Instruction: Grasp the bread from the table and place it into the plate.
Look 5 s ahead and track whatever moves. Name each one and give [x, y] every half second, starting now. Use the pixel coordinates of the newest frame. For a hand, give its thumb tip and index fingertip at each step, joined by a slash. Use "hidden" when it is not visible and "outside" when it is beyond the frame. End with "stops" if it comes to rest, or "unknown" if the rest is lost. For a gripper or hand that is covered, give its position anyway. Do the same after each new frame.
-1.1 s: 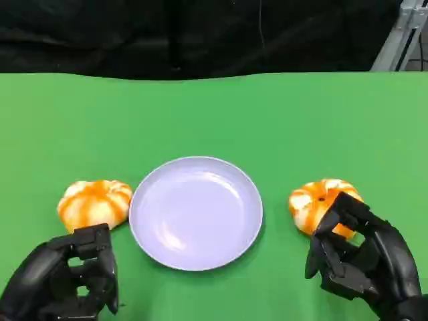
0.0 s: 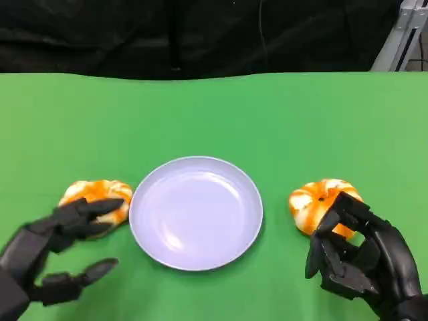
orange-striped bread roll: [95, 208] [95, 208] [95, 208] [94, 207] [83, 187] [89, 168] [126, 172] [162, 176] [187, 186] [198, 204] [209, 231]
left robot hand: [117, 261]/[112, 226] [108, 247]/[110, 174] [99, 230]/[113, 175] [89, 231]/[108, 189] [81, 211]/[94, 172] [89, 194]/[96, 153] [125, 200]/[134, 158] [161, 205]/[172, 162] [181, 215]/[199, 169] [181, 230]/[213, 178] [187, 240]/[208, 177]

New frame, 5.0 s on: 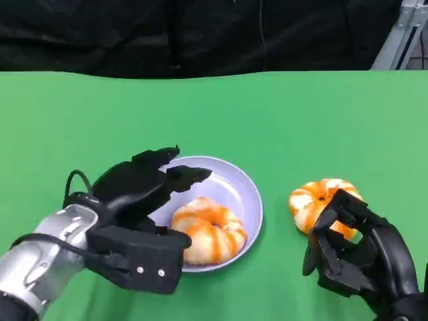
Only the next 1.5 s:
left robot hand: [190, 241]/[211, 173] [150, 222]/[169, 234] [122, 238]/[129, 278] [108, 258]/[105, 306]

